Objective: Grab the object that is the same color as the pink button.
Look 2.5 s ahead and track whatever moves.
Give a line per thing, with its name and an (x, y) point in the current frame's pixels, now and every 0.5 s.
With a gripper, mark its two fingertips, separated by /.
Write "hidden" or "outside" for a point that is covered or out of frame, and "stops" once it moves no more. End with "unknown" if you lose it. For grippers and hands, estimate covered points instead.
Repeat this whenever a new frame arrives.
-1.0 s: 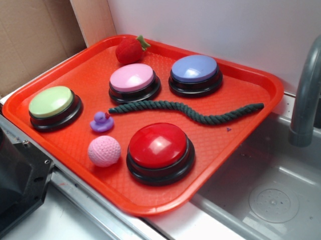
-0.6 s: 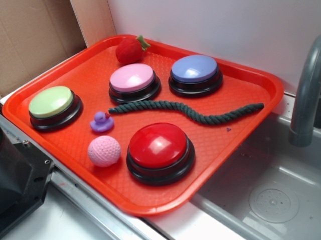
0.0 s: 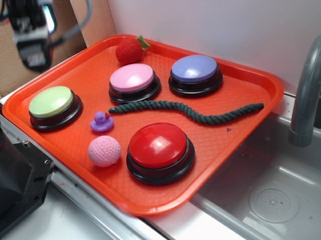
pink dimpled ball: (104, 151) (104, 151) (104, 151) (104, 151) (103, 154) (91, 124)
robot's right gripper: (54, 39)/(51, 67) (78, 95)/(65, 126) (99, 131)/(89, 165) (107, 144)/(100, 176) (104, 154)/(101, 176) (80, 113)/(83, 131)

